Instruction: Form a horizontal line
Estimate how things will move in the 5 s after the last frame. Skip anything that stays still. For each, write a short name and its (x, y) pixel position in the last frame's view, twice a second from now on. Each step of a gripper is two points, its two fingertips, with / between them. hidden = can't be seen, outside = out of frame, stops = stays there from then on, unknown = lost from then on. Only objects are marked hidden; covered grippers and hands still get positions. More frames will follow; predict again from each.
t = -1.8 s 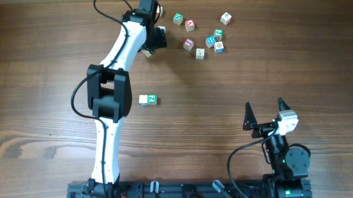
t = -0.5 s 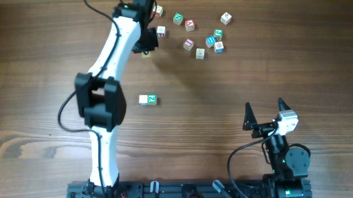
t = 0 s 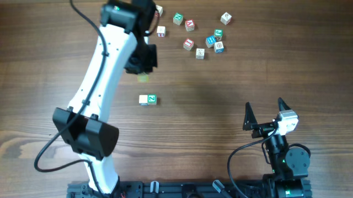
cream block with yellow sides: (143, 77) (175, 95) (171, 96) (167, 98) (166, 98) hidden hidden hidden (160, 100) stops
robot's left gripper: (139, 72)/(147, 72) (172, 91)/(178, 91) (164, 95)/(171, 95) (161, 90)/(171, 90) (175, 92)/(175, 92) (172, 97)/(172, 97) (168, 99)/(168, 99) (167, 100)/(167, 100) (169, 80)/(169, 80) (159, 86)/(159, 86) (158, 89)/(158, 89)

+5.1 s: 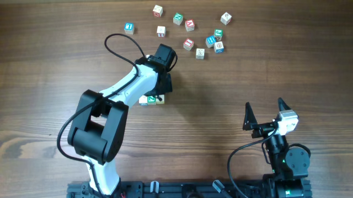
robot's left gripper: (158, 90)/(158, 90) (158, 91)/(158, 91) (159, 89)/(159, 89) (172, 90)/(172, 90) (162, 89)/(162, 89) (161, 91)/(161, 91) (170, 88)/(170, 88) (167, 99)/(167, 99) (173, 86)/(173, 86) (78, 82)/(96, 65) (67, 87)/(84, 68)

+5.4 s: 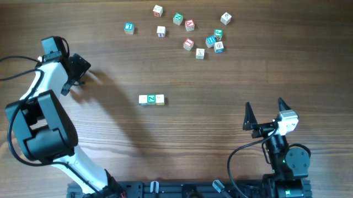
white letter block: (200, 54) (200, 54) (200, 54) (200, 54) (200, 54) (200, 54) (200, 54) (200, 54) (198, 55) (194, 56) (193, 56)
robot's right gripper: (248, 103)/(278, 98) (255, 100)/(290, 92) outside (225, 13)/(225, 13) (199, 41)/(216, 40) (199, 38)/(219, 37) (183, 38)/(203, 37) (191, 37)/(214, 37) (184, 38)/(206, 40) (184, 52)/(198, 54) (184, 45)/(203, 46)

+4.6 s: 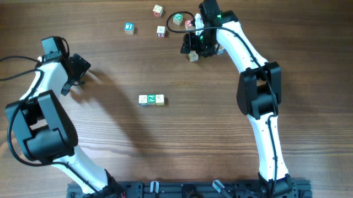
white block with blue side: (220, 49) (220, 49) (220, 49) (220, 49) (220, 49) (220, 49) (215, 53) (187, 73) (181, 84) (180, 87) (181, 90)
robot's right gripper: (182, 51)/(196, 53) (183, 48)/(203, 50) (193, 43)/(197, 43) (178, 38)/(190, 39) (210, 40)/(234, 40) (213, 50)/(227, 47) (218, 36)/(225, 35) (183, 73)/(190, 73) (179, 80)/(186, 81) (176, 84)/(183, 84) (173, 86)/(189, 89)

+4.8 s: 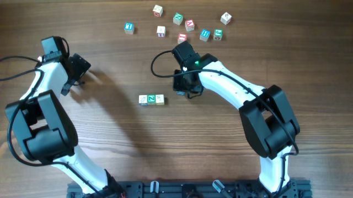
white block with blue side: (181, 90) (181, 90) (181, 90) (180, 91) (178, 94) (175, 96) (173, 97) (172, 98) stops
robot's right gripper: (176, 87)/(186, 88) (165, 77)/(189, 81) (189, 76)/(190, 76) (182, 84)/(183, 84) (177, 88)/(178, 88) (181, 92)/(181, 92) (183, 92)/(183, 92) (177, 96)/(178, 96) (175, 93)/(175, 93) (173, 89)/(184, 91) (166, 86)/(190, 92)

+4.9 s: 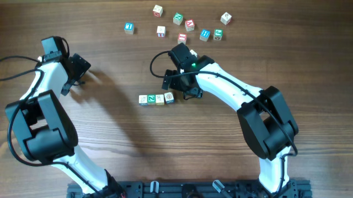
robot's right gripper: (167, 86)/(190, 92) (162, 79)/(185, 85) (176, 76)/(176, 76) (177, 72)/(177, 72) (172, 70)/(172, 70) (165, 82)/(165, 82) (169, 88)/(170, 88) (169, 91)/(169, 91) (177, 85)/(177, 85) (181, 95)/(181, 95) (175, 98)/(175, 98)

